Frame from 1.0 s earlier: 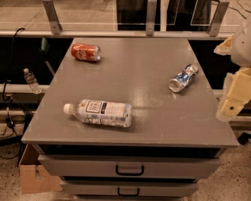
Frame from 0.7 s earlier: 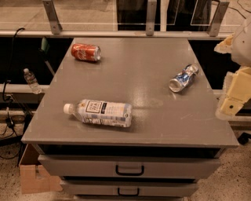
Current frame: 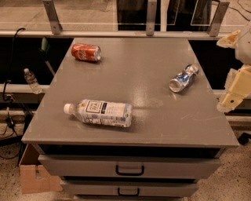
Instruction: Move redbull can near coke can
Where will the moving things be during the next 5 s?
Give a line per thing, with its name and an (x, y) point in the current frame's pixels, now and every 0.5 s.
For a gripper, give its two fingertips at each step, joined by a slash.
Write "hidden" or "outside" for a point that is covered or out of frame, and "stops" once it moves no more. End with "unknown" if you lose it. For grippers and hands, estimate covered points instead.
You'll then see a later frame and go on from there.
blue and silver Red Bull can: (184, 78) (184, 78) (184, 78) (184, 78) (184, 78) (184, 78) (185, 80) (186, 81) (186, 77) (196, 64) (180, 58)
robot gripper with yellow fingers: (218, 43)/(221, 110) (213, 41)/(221, 103) (208, 39)/(221, 95) (200, 39)/(218, 91) (186, 46)/(210, 91) (177, 58)/(201, 93) (177, 69)/(195, 92) (180, 74)/(191, 90) (179, 71)/(189, 86) (190, 58)/(200, 75) (175, 52)/(185, 69)

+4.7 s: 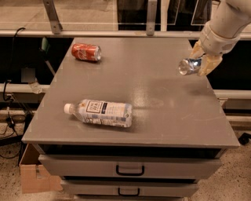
blue and silver Red Bull can: (196, 64) (173, 55) (150, 48) (128, 43) (113, 43) (106, 47) (104, 51) (106, 56) (108, 60) stops
robot gripper with yellow fingers: (190, 58)/(199, 75) (167, 49)/(177, 65) (145, 43)/(156, 58) (123, 37)/(135, 53) (108, 37)/(120, 52) (101, 41)/(112, 56) (100, 45)/(111, 60) (101, 50)/(114, 65) (102, 54)/(116, 69) (97, 37)/(125, 71) (104, 32)/(130, 69)

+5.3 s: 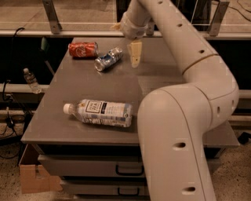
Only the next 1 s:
robot gripper with yellow fingers: (111, 28)/(135, 66) (138, 19)/(154, 62) (171, 13)/(176, 61)

